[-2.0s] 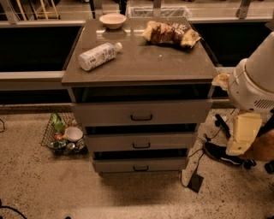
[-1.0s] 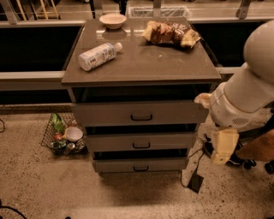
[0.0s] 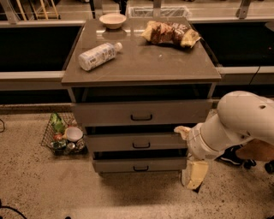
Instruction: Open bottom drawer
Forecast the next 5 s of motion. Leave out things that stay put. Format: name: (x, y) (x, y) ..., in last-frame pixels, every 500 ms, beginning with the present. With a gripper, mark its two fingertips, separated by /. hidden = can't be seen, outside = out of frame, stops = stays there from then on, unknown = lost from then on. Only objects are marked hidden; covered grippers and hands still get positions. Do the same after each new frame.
robot gripper: (174, 130)/(190, 188) (173, 138)/(188, 193) (172, 145)/(186, 198) (169, 147)/(183, 197) (165, 152)/(177, 198) (160, 158)/(171, 199) (158, 162)/(165, 201) (159, 164)/(166, 202) (160, 161)/(167, 197) (160, 158)/(167, 191) (160, 157)/(167, 190)

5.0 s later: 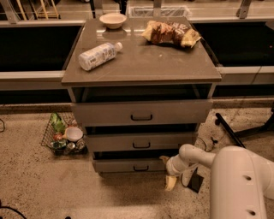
grey drawer with black handle: (140, 157) (140, 157) (140, 157) (140, 157) (141, 159) (141, 161) (141, 163) stops
robot gripper: (160, 157)/(167, 190) (158, 156)/(167, 188) (158, 155)/(167, 187) (159, 155)/(166, 183) (159, 160)/(164, 179) (158, 164)/(162, 175) (158, 166)/(161, 174) (158, 167)/(161, 175) (158, 167)/(162, 176) (157, 161)/(165, 186) (157, 162)/(165, 192)

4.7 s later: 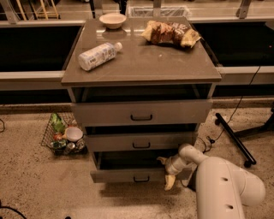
grey drawer with black handle: (141, 163) (141, 164) (141, 165) (141, 170) (142, 175) (142, 174) (142, 174) (142, 174) (142, 175) (142, 176) (142, 178)
robot gripper: (157, 159)/(166, 190) (157, 163)/(165, 193) (158, 168)/(163, 196) (157, 176)/(161, 195) (157, 184)/(160, 194) (157, 183)/(159, 193) (157, 183)/(159, 193) (157, 182)/(161, 196) (158, 181)/(165, 207) (158, 183)/(167, 213) (158, 188)/(164, 208)

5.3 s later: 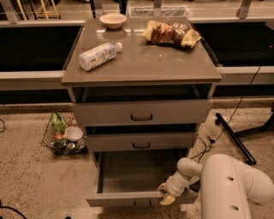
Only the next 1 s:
robot gripper: (158, 190)/(161, 204) (158, 195)/(163, 209) (158, 196)/(166, 216)

